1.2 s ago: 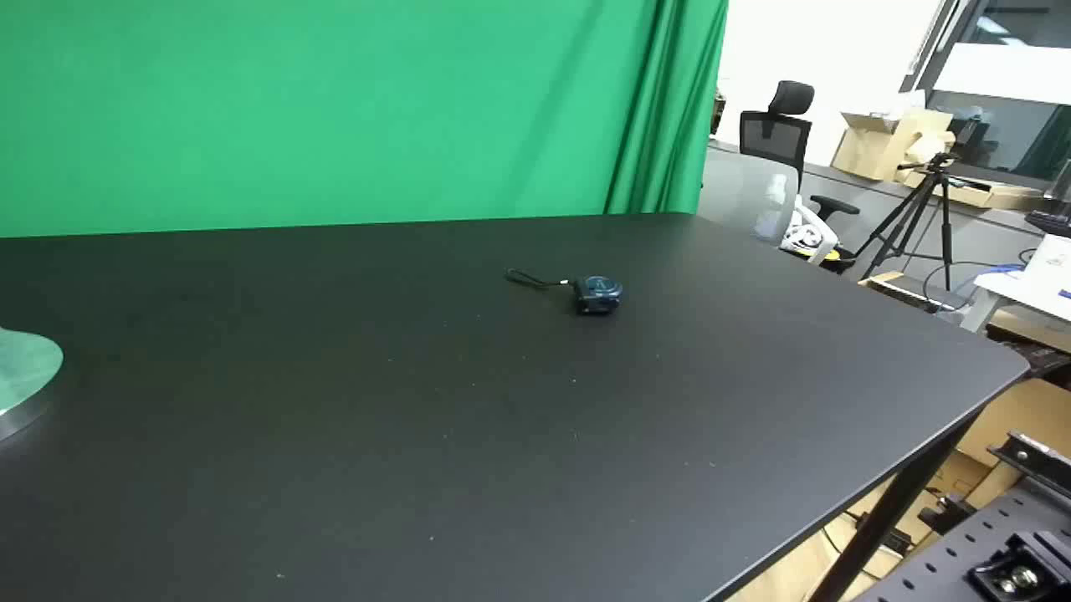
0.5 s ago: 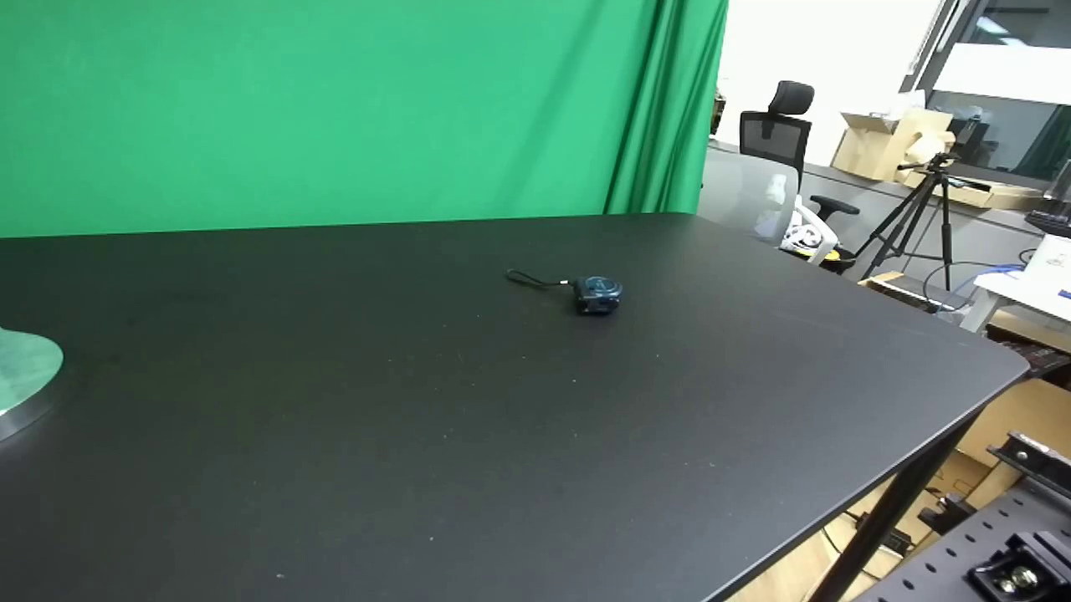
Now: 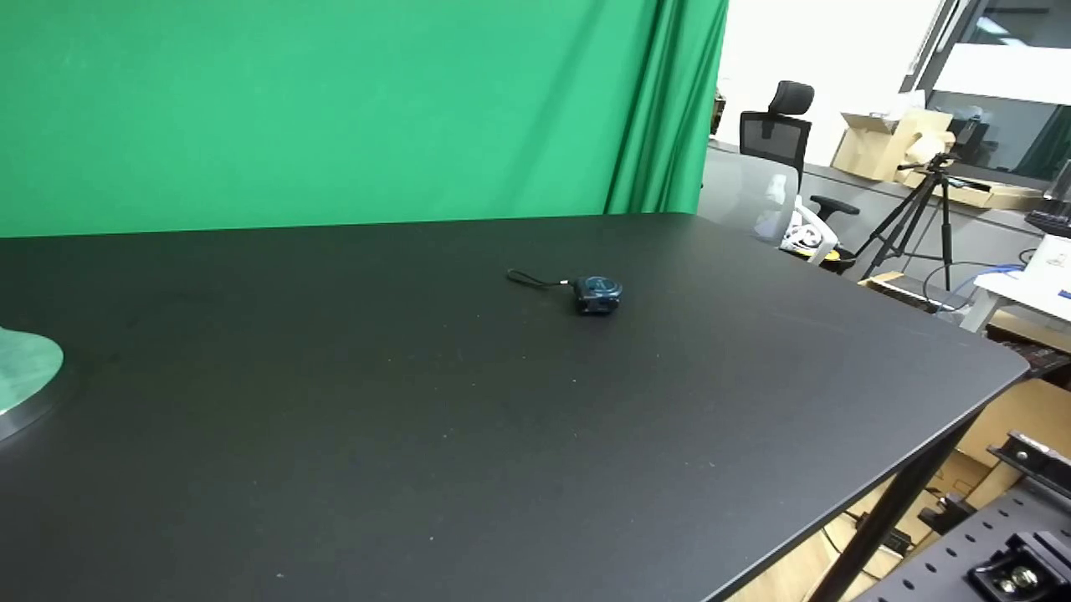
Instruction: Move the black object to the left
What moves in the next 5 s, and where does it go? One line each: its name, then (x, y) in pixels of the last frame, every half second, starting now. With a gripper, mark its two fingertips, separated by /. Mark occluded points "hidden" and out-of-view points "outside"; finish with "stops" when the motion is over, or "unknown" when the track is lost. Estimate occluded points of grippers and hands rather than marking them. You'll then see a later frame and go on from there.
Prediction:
black and blue tape measure with strap: (596, 294) (596, 294) (596, 294) (596, 294) (596, 294) (596, 294) (596, 294) (595, 295) (593, 296) (581, 292) (556, 298)
black two-finger gripper: outside (698, 70)/(773, 79) (656, 119)/(726, 126) (623, 163)/(690, 166) (613, 192)/(680, 193) (599, 240)/(665, 239) (576, 271)/(641, 270) (569, 285)/(627, 285) (569, 295)/(618, 294) (556, 297)/(602, 294) (526, 304)/(577, 301)

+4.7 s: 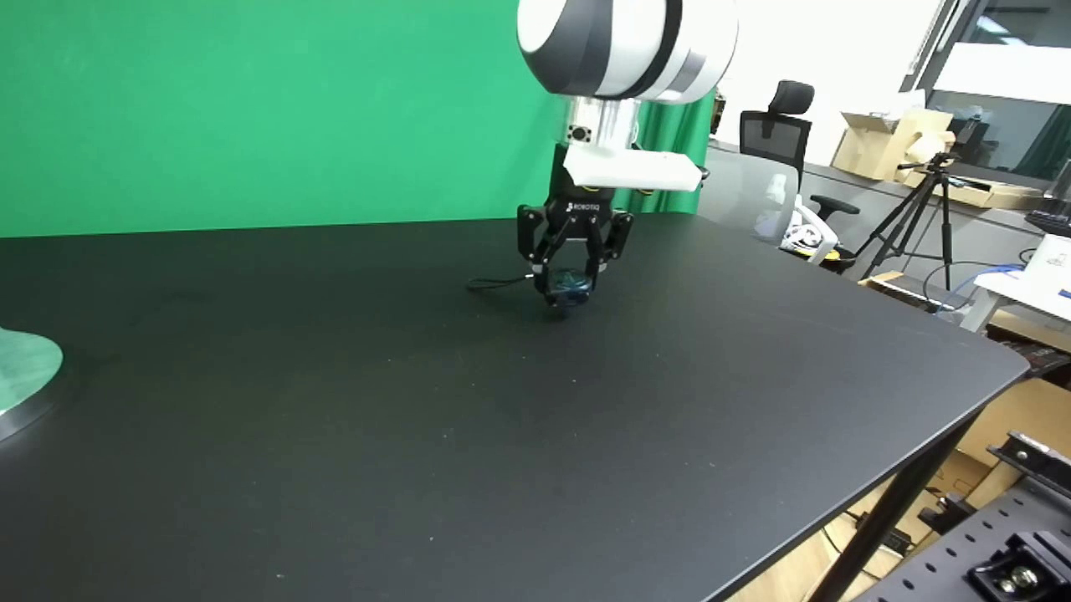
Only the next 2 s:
black and blue tape measure with strap: (569, 288) (544, 306) (530, 326) (525, 332) (524, 333)
black two-finger gripper: (542, 293)/(591, 289) (512, 315)/(566, 311) (501, 330)/(556, 324) (497, 337)/(554, 329) (487, 328)/(558, 317)

